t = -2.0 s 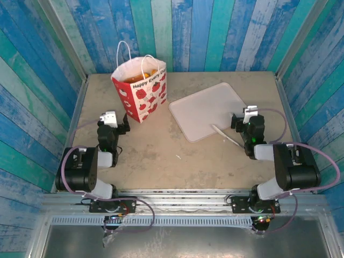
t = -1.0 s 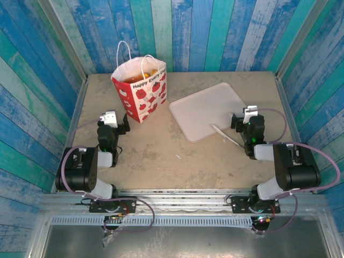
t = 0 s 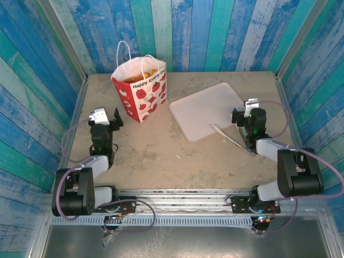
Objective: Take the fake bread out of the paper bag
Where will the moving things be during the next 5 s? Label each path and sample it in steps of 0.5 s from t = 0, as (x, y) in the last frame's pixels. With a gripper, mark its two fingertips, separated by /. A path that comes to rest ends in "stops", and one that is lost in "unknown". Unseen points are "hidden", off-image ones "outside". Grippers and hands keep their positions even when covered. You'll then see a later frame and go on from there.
robot's left gripper: (98, 113)/(116, 109) (83, 94)/(101, 86) (86, 50)/(106, 44) (106, 49)/(125, 47) (115, 63)/(127, 63) (119, 67)/(127, 67) (126, 63)/(128, 63) (124, 62)/(129, 63) (122, 66)/(128, 67) (126, 68)/(126, 68) (126, 60)/(126, 60)
robot's right gripper: (235, 109)/(255, 109) (240, 95)/(259, 101) (236, 97)/(254, 103) (241, 90)/(259, 98) (244, 85)/(263, 93) (244, 84)/(263, 92) (244, 84)/(263, 92) (245, 85)/(264, 94) (246, 84)/(265, 93) (248, 84)/(267, 93) (247, 90)/(266, 98)

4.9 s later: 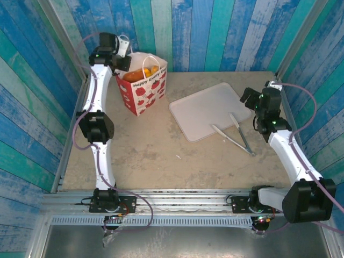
red and white paper bag: (141, 82) (145, 73) (150, 70) (153, 74) (153, 75) (152, 80) (152, 85) (151, 87) stops
pale pink tray: (210, 112) (210, 112) (210, 112) (210, 112) (209, 112) (203, 112) (198, 112) stops
white-tipped metal tongs: (236, 136) (236, 136) (236, 136) (236, 136) (235, 136) (230, 136) (225, 137) (224, 137) (221, 138) (215, 139) (214, 139)
brown bread slice: (134, 77) (138, 74) (144, 70) (147, 76) (147, 78) (148, 88) (147, 95) (146, 98) stops
small golden croissant: (154, 70) (161, 71) (164, 67) (169, 75) (169, 75) (167, 81) (166, 86) (165, 88) (165, 89) stops
robot's left gripper: (126, 62)/(126, 62) (134, 53)/(134, 53) (142, 55)/(142, 55) (142, 56)/(142, 56) (142, 58)/(142, 58) (143, 60)/(143, 60) (142, 63)/(142, 63) (142, 65)/(142, 65) stops
robot's right gripper: (247, 89)/(265, 98) (245, 90)/(264, 98) (245, 99)/(263, 106) (242, 96)/(257, 103) (239, 106)/(252, 113) (236, 108)/(248, 115) (225, 111)/(238, 118) (226, 120)/(242, 127) (214, 133)/(229, 140) (205, 142)/(222, 146) (204, 146)/(220, 146)

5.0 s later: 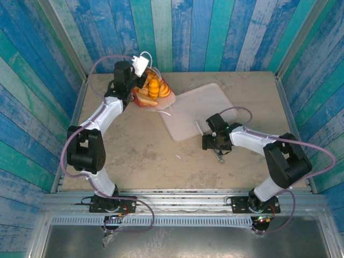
white-tipped metal tongs: (214, 139) (214, 139) (210, 139) (207, 138) (208, 138) (211, 139) (215, 124) (215, 108) (207, 104) (199, 100) (187, 102)
robot's right gripper: (204, 146)/(220, 146) (205, 146)/(220, 146) (200, 146)/(212, 145) (198, 143)/(213, 143) (202, 144)/(215, 145) (208, 144)/(212, 145) (209, 125)/(213, 125) (205, 109)/(208, 110) (199, 110)/(204, 111) (199, 107)/(204, 108) (179, 109)/(182, 108)

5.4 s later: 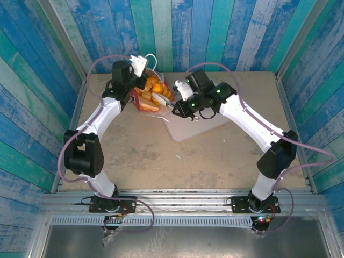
white-tipped metal tongs: (174, 106) (170, 108) (169, 110) (168, 110) (167, 109) (164, 109) (165, 108) (176, 105) (190, 106) (202, 104) (213, 102)
brown bread slice: (148, 105) (148, 105) (148, 105) (148, 105) (148, 105) (148, 105) (148, 104) (153, 97) (166, 93) (181, 92) (197, 92)
robot's right gripper: (173, 113)/(177, 110) (171, 113)/(176, 109) (171, 115)/(175, 110) (170, 117)/(175, 111) (170, 117)/(174, 110) (169, 116)/(173, 109) (169, 113)/(172, 109) (175, 110)/(178, 107) (191, 110)/(195, 107) (213, 96)/(217, 95) (223, 96)/(225, 98)

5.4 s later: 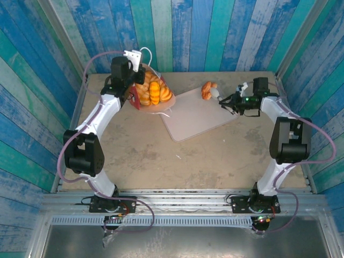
red and white paper bag: (149, 90) (150, 90) (150, 89) (150, 89) (150, 89) (151, 89) (151, 89) (151, 88) (154, 88) (156, 88) (158, 88)
white-tipped metal tongs: (223, 101) (223, 101) (226, 102) (229, 106) (230, 107) (218, 104) (203, 100) (187, 95) (185, 96) (187, 99) (187, 100)
brown bread slice: (209, 91) (210, 92) (213, 94) (215, 95) stops
small golden croissant: (166, 94) (167, 94) (168, 94) (168, 94) (168, 94) (168, 94) (168, 94) (168, 94) (170, 93) (173, 92) (174, 91)
robot's left gripper: (141, 65)/(141, 65) (142, 65)/(142, 65) (143, 65)/(143, 65) (143, 65)/(143, 65) (143, 65)/(143, 65) (143, 65)/(143, 65) (144, 65)/(144, 65) (144, 65)/(144, 65) (147, 64)/(147, 64) (151, 65)/(151, 65) (152, 65)/(152, 65)
robot's right gripper: (220, 103)/(222, 106) (219, 104)/(221, 108) (223, 103)/(226, 109) (225, 106)/(228, 111) (226, 108)/(229, 114) (229, 108)/(232, 113) (208, 93)/(213, 97) (184, 97)/(191, 97) (182, 107)/(189, 106) (186, 105)/(194, 103) (185, 104)/(194, 102)

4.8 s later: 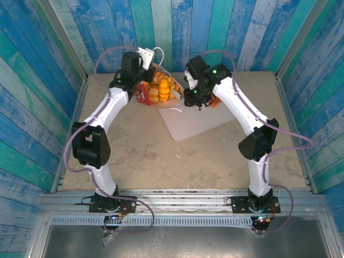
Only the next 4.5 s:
white-tipped metal tongs: (188, 100) (186, 100) (185, 98) (188, 97) (188, 96) (189, 95) (190, 95) (203, 93) (228, 97) (231, 103)
small golden croissant: (174, 91) (175, 91) (175, 90) (176, 89) (176, 87) (175, 85) (175, 84) (186, 76) (217, 88) hidden
robot's right gripper: (186, 104)/(194, 103) (184, 104)/(193, 103) (183, 103)/(192, 101) (186, 101)/(193, 100) (186, 101)/(191, 100) (184, 100)/(189, 98) (189, 99)/(194, 97) (202, 98)/(206, 95) (226, 104)/(231, 103) (234, 115)/(239, 113)

